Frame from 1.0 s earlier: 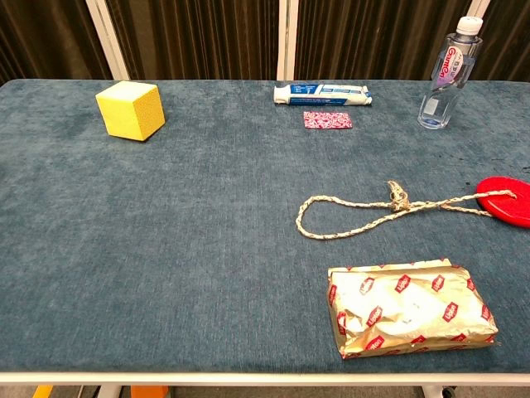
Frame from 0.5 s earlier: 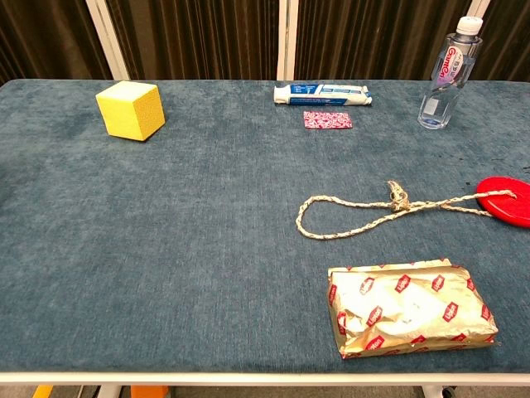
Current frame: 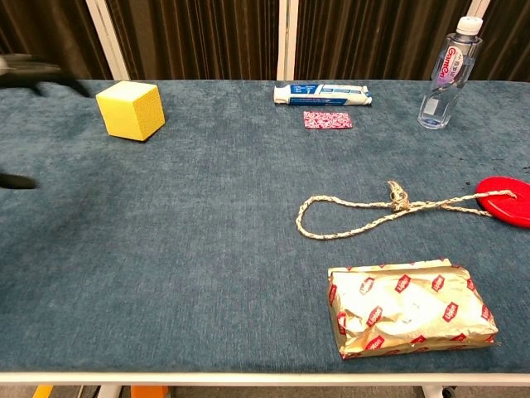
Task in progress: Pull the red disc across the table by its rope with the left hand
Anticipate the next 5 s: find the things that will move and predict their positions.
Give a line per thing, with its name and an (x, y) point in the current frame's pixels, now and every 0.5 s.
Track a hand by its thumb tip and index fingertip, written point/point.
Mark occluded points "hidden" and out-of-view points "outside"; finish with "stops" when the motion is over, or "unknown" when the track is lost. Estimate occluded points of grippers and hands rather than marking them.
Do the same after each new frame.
red disc: (513, 201) (513, 201) (513, 201) (513, 201) (513, 202) (502, 202) (447, 202) (424, 200) (294, 192) (138, 180) (65, 175)
knotted beige rope: (399, 208) (399, 208) (399, 208) (399, 208) (395, 207) (380, 203) (334, 205) (310, 187) (176, 146) (56, 140) (0, 154)
five-fingered robot hand: (36, 184)/(89, 95) (203, 209)/(274, 140) (254, 252)/(330, 199) (257, 262)/(324, 218) (242, 250)/(301, 217) (226, 240)/(281, 212) (230, 219)/(262, 210) (209, 184)/(215, 187) (85, 117)/(96, 114) outside outside

